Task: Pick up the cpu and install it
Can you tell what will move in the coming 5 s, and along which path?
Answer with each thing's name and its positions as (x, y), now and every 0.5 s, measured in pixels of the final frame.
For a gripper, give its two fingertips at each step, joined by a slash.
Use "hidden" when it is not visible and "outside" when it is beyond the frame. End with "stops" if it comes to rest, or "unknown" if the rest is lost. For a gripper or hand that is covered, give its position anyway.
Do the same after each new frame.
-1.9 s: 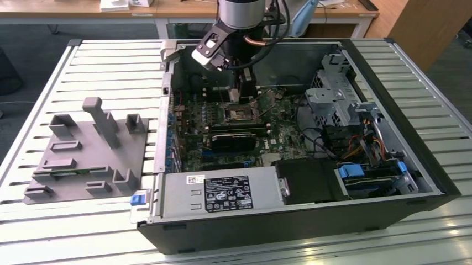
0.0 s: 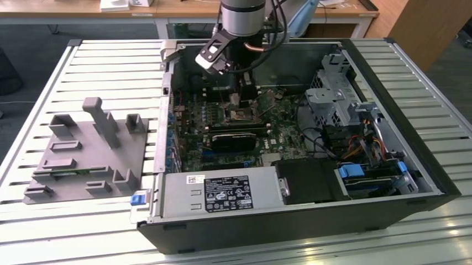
silver CPU chip: (240, 99) (240, 100) (240, 102) (240, 104) (240, 106) (240, 107) stops
gripper: (244, 116)/(240, 103) (244, 118)/(240, 105) (244, 120)/(240, 107) (243, 121)/(240, 108) (243, 123)/(240, 110) (243, 124)/(240, 111) stops

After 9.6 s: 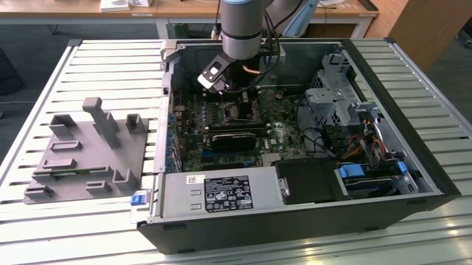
gripper: (243, 129)/(240, 116) (243, 129)/(240, 116) (243, 129)/(240, 116) (243, 130)/(240, 115) (243, 129)/(240, 115) (244, 127)/(240, 112) (243, 123)/(241, 113) (242, 119)/(241, 116) stops

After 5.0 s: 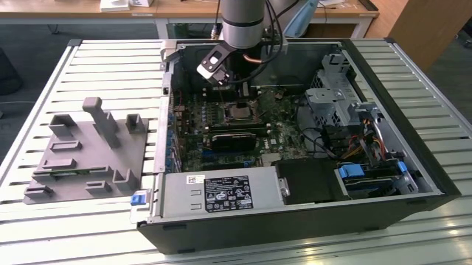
gripper: (242, 117)/(242, 116) (242, 116)/(242, 116) (242, 114)/(242, 114) (242, 113)/(242, 112) (242, 108)/(242, 108) (243, 102)/(243, 102) (243, 104)/(243, 104) (247, 105)/(247, 105) (254, 104)/(254, 104) (259, 103)/(259, 103) (262, 102)/(262, 102)

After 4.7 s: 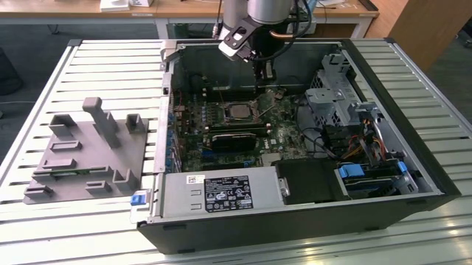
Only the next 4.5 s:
gripper: (260, 102)/(260, 102) (263, 102)/(263, 102) (267, 101)/(267, 101) (269, 101)/(269, 101) (270, 102)/(270, 101) (272, 102)/(272, 101) (274, 102)/(274, 101) (276, 102)/(276, 101) stops

